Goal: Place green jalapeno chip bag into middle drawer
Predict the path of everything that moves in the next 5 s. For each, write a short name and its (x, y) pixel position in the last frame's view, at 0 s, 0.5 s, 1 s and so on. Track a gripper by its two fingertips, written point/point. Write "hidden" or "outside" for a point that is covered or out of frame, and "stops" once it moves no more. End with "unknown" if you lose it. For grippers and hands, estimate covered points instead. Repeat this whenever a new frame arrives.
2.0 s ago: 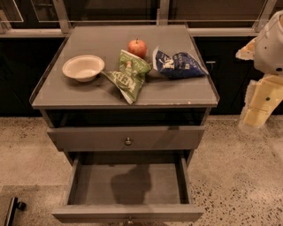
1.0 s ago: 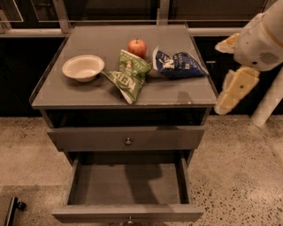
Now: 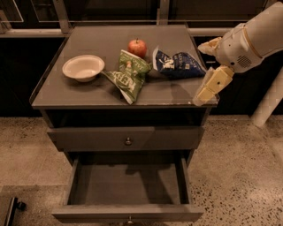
green jalapeno chip bag: (129, 76) (129, 76) (129, 76) (129, 76) (128, 76) (128, 77) (126, 80) (125, 78) (125, 77) (127, 83) (136, 95)
robot gripper: (199, 48)/(196, 103) (180, 54)/(175, 109) (152, 59)/(149, 114) (134, 55)/(135, 108) (126, 55)/(128, 104) (123, 60)/(125, 99) (121, 68)/(122, 90) (121, 71)/(122, 84) (121, 73)/(121, 81) (124, 80)/(124, 85) (134, 90)/(134, 94)

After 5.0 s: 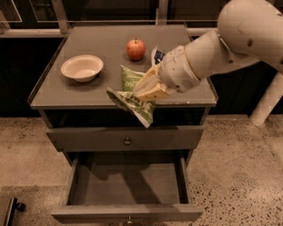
green jalapeno chip bag: (136, 95) (135, 114) (146, 137) (150, 145) (159, 166) (164, 181) (165, 189) (162, 183) (157, 178) (155, 178) (154, 181)
robot gripper: (134, 90)/(134, 94) (134, 112)/(134, 116) (146, 136)/(146, 141) (150, 144)/(150, 148) (158, 165)/(158, 169) (162, 180)/(161, 184) (164, 188)/(163, 192) (160, 182)/(159, 185) (155, 176)/(154, 180) (153, 177)/(152, 180) (152, 179)/(151, 183)

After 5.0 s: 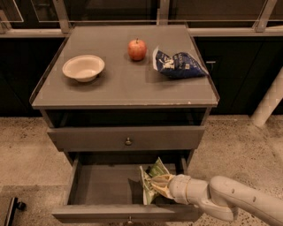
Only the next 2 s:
green jalapeno chip bag: (154, 181) (153, 183) (153, 184) (153, 185) (153, 190)
robot gripper: (152, 179)/(151, 183) (151, 181)/(151, 185) (151, 182)/(150, 185) (152, 180)/(150, 188) (155, 175)/(147, 196)

